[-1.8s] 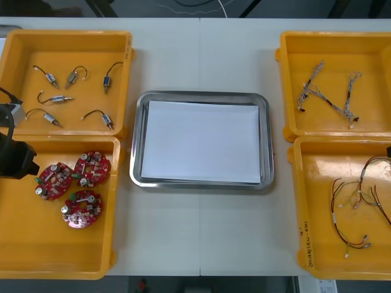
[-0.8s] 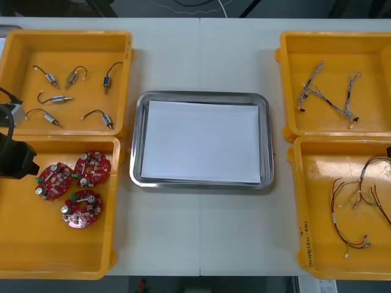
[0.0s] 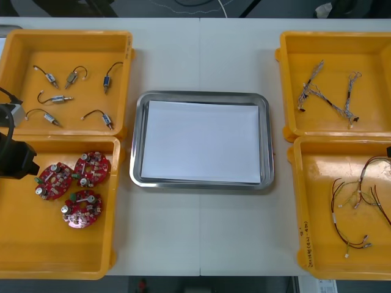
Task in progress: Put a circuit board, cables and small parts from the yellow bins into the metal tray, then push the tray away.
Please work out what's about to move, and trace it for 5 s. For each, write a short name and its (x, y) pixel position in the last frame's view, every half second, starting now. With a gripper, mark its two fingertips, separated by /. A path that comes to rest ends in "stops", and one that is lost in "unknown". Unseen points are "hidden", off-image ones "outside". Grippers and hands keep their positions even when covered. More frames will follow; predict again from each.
left gripper: (35, 155)/(37, 172) (35, 155)/(37, 172) (35, 155)/(37, 172) (35, 155)/(37, 172) (35, 156)/(37, 173) (37, 178)/(27, 183) (43, 173)/(28, 181) (42, 179)/(29, 186) (43, 181)/(32, 188) (44, 184)/(35, 191) (42, 186)/(36, 192)

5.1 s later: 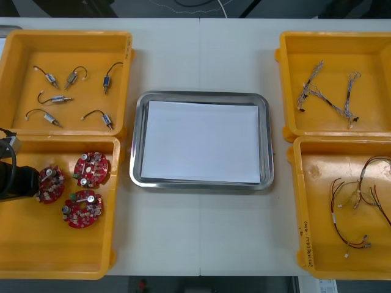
round red circuit board: (48, 184) (48, 186) (46, 189) (46, 189) (46, 189) (46, 189) (47, 189) (47, 189) (48, 189) (47, 190) (42, 189)
red, black and yellow cable: (387, 219) (387, 219) (387, 219) (387, 219) (388, 217) (390, 205) (390, 183) (389, 160) (387, 149) (385, 155) (385, 157)
left gripper: (40, 186)/(36, 191) (40, 186)/(35, 192) (24, 175)/(20, 192) (21, 182)/(11, 189) (28, 182)/(9, 189) (32, 181)/(9, 190) (36, 185)/(13, 195) (40, 189)/(18, 199) (41, 193)/(21, 203) (39, 194)/(24, 200) (34, 193)/(28, 195)

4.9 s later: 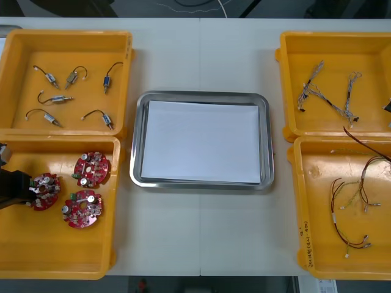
round red circuit board: (43, 192) (36, 180) (29, 167) (58, 141) (108, 142) (152, 146) (164, 156) (167, 160) stops
red, black and yellow cable: (384, 157) (385, 155) (385, 155) (385, 155) (386, 155) (386, 154) (386, 154) (386, 154) (384, 154) (368, 151) (338, 151)
left gripper: (35, 195)/(29, 198) (28, 183)/(23, 186) (20, 167)/(15, 171) (48, 140)/(43, 144) (98, 140)/(93, 144) (143, 143)/(138, 146) (157, 153)/(152, 156) (161, 156)/(156, 159) (164, 155)/(154, 160) (159, 140)/(148, 154) (140, 109)/(135, 131)

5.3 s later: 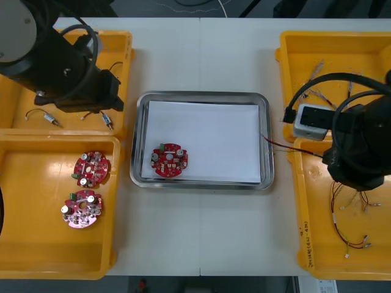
red, black and yellow cable: (315, 155) (270, 152) (231, 151) (221, 157) (220, 156) stops
left gripper: (119, 83)/(120, 109) (84, 87)/(70, 104) (54, 89)/(29, 99) (50, 82)/(26, 94) (52, 75)/(31, 86) (52, 72)/(32, 83) (54, 73)/(35, 83) (56, 73)/(38, 84) (57, 74)/(42, 84) (56, 76)/(45, 83) (53, 78)/(47, 82)
right gripper: (324, 161)/(325, 156) (277, 157)/(278, 153) (236, 156)/(238, 152) (224, 165)/(225, 160) (223, 168)/(225, 159) (222, 171)/(225, 153) (232, 153)/(237, 133) (245, 128)/(251, 109) (266, 103)/(271, 85) (302, 84)/(304, 66) (337, 77)/(339, 58)

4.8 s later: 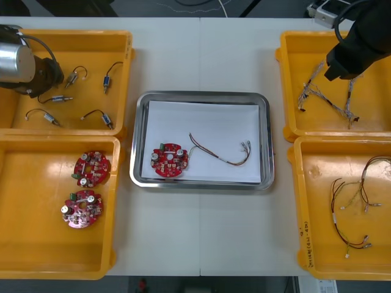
small metal solenoid with wire: (49, 77) hidden (35, 71) (31, 65) (74, 71) (122, 91) (144, 104) hidden hidden hidden (158, 120)
twisted grey-white cable: (351, 100) (351, 100) (351, 100) (351, 100) (351, 100) (351, 100) (351, 100) (351, 99) (354, 95) (357, 91) (364, 84)
left gripper: (54, 78)/(48, 82) (52, 77)/(46, 82) (43, 73)/(36, 77) (35, 67)/(27, 69) (78, 74)/(70, 74) (125, 94)/(117, 92) (148, 110)/(141, 108) (154, 118)/(147, 116) (158, 119)/(148, 117) (163, 120)/(149, 118) (164, 117)/(147, 116)
right gripper: (327, 78)/(329, 60) (352, 76)/(354, 56) (364, 67)/(368, 45) (359, 69)/(379, 64) (350, 83)/(373, 87) (345, 92)/(367, 97) (343, 95)/(364, 102) (343, 95)/(363, 102) (348, 92)/(362, 97) (352, 89)/(361, 92) (360, 84)/(364, 85)

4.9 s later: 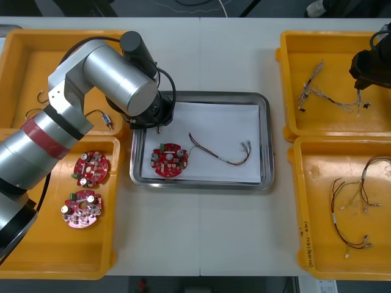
twisted grey-white cable: (360, 88) (380, 70) (348, 51) (300, 59) (252, 84) (232, 104) (227, 121) stops
left gripper: (166, 120)/(150, 119) (156, 104)/(136, 103) (112, 90)/(86, 93) (71, 88)/(45, 95) (53, 93)/(29, 103) (50, 98)/(28, 110) (50, 102)/(30, 116) (57, 108)/(37, 120) (61, 115)/(42, 125) (63, 118)/(46, 127) (60, 118)/(51, 124)
right gripper: (356, 87)/(360, 89) (375, 69)/(380, 70) (345, 53)/(349, 51) (302, 64)/(305, 61) (256, 91)/(259, 87) (235, 110)/(237, 106) (227, 126)/(229, 122) (226, 130)/(229, 120) (224, 134)/(231, 116) (235, 130)/(238, 110) (265, 118)/(256, 101)

